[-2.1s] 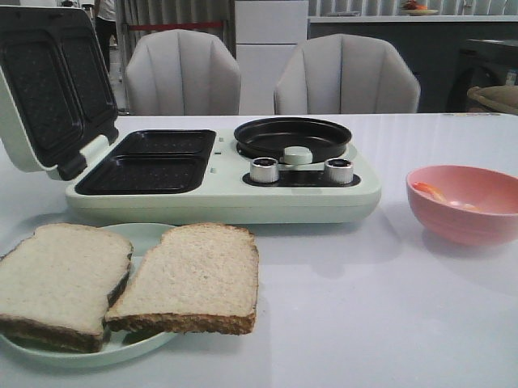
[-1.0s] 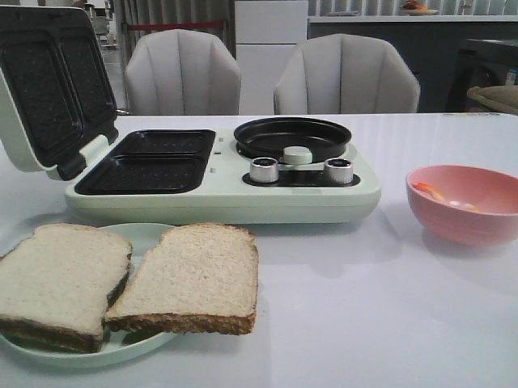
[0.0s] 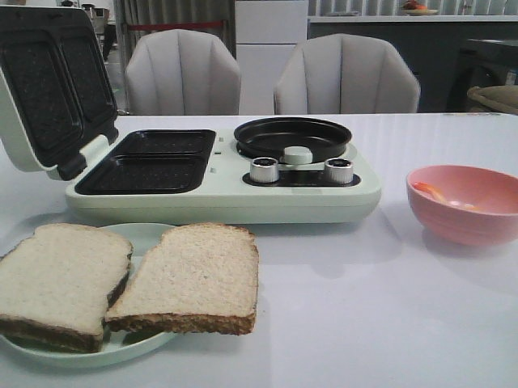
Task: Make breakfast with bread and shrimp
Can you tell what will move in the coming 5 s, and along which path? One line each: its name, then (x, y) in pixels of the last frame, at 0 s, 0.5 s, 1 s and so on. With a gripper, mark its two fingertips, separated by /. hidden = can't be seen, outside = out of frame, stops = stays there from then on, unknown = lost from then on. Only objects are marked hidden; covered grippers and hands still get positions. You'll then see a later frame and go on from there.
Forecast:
pale bread slice: (58, 283) (58, 283) (58, 283) (58, 283) (58, 283) (61, 282) (73, 277) (86, 272) (87, 259) (85, 214) (97, 89)
tan bread slice: (193, 279) (193, 279) (193, 279) (193, 279) (193, 279) (194, 279) (197, 278) (201, 277) (207, 276) (211, 276) (211, 276)
light green plate: (99, 294) (99, 294) (99, 294) (99, 294) (99, 294) (100, 294) (106, 293) (112, 292) (118, 292) stops
robot's left gripper: outside outside outside outside outside outside outside (23, 265)/outside (17, 266)/(1, 304) outside outside

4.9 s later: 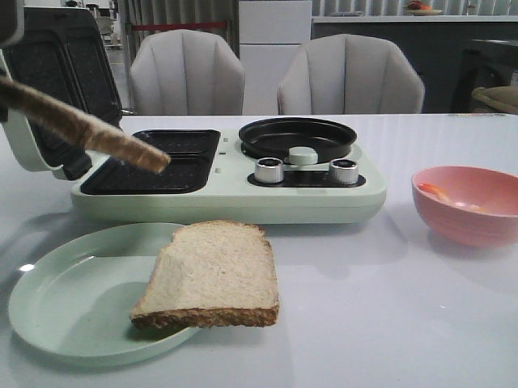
pale bread slice: (77, 124) (144, 9) (156, 62) (165, 110) (171, 125) (177, 141) stops
robot's left gripper: outside outside (78, 40)/(83, 52) (117, 98)/(122, 107) (128, 125)/(133, 134) (96, 118)/(116, 148) (131, 118)/(151, 153) (85, 20)/(124, 51) outside outside outside

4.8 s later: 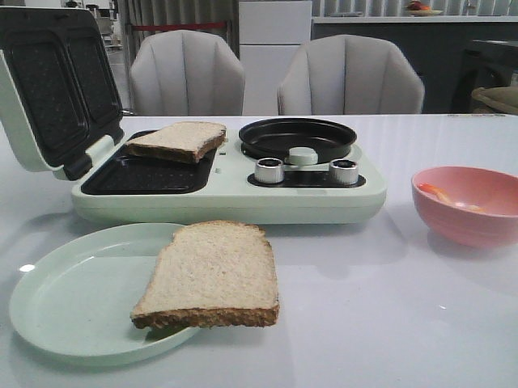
tan bread slice: (211, 276) (211, 276) (211, 276) (211, 276) (211, 276) (211, 276) (208, 277) (204, 279) (193, 222) (149, 135) (148, 143)
robot's right gripper: outside outside outside outside (341, 166)/(388, 205) (288, 224)/(323, 259) (237, 233)/(271, 266) (245, 247)/(260, 261) (223, 157)/(235, 174) (185, 100)/(197, 114) (174, 96)/(197, 119)

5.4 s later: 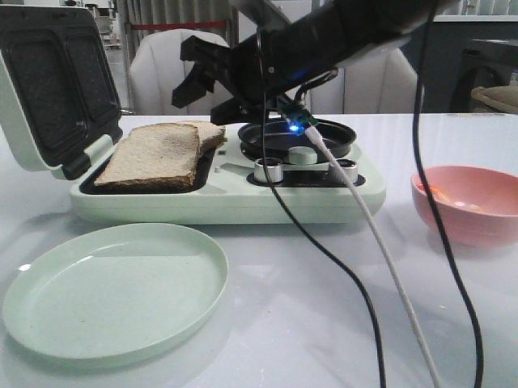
sandwich maker lid: (53, 89) (53, 89) (53, 89) (53, 89) (53, 89) (53, 89) (53, 89) (55, 89) (59, 87) (63, 86) (104, 97)
robot's left gripper: outside outside outside outside outside outside outside outside outside outside (97, 21)/(102, 11)
robot's right gripper: (184, 98)/(215, 115) (269, 13)/(306, 19) outside outside outside stops

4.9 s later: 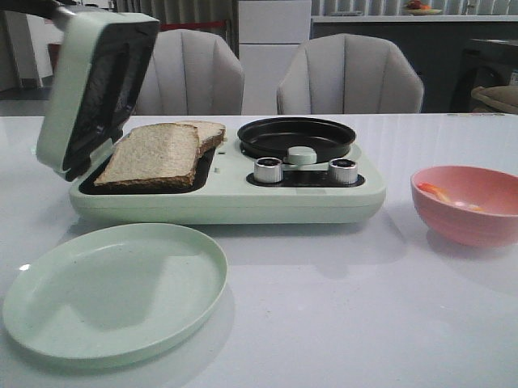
sandwich maker lid: (96, 90) (151, 137) stops
pink bowl: (469, 205) (469, 205) (469, 205) (469, 205) (469, 205) (469, 205) (469, 205) (469, 205) (469, 205) (469, 205) (466, 192)
robot's left gripper: (76, 13)/(81, 3) (182, 112)/(189, 107) (167, 100)/(175, 97) outside outside stops
robot's right gripper: outside outside outside outside outside outside outside outside outside outside (499, 209)/outside

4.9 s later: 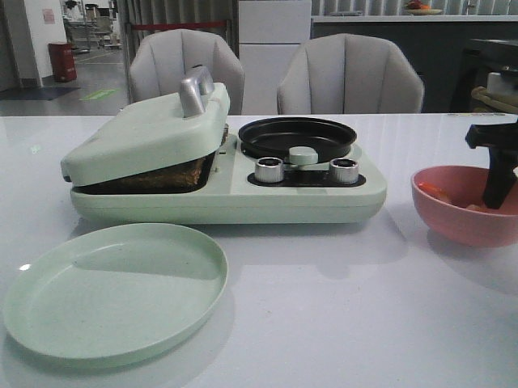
pink bowl: (469, 205) (454, 154) (368, 62) (301, 36) (283, 62) (306, 62) (351, 35) (434, 80) (470, 155) (469, 195) (476, 204)
orange shrimp pieces: (447, 201) (440, 161) (360, 74) (296, 60) (286, 98) (294, 138) (296, 145) stops
robot's right gripper: (501, 204)/outside (495, 157)/(512, 159) (400, 57)/(414, 60) (325, 21)/(338, 21) (306, 30)/(316, 19) (325, 37)/(334, 25) (400, 35)/(414, 38) (476, 75)/(491, 77) outside (501, 180)/outside outside

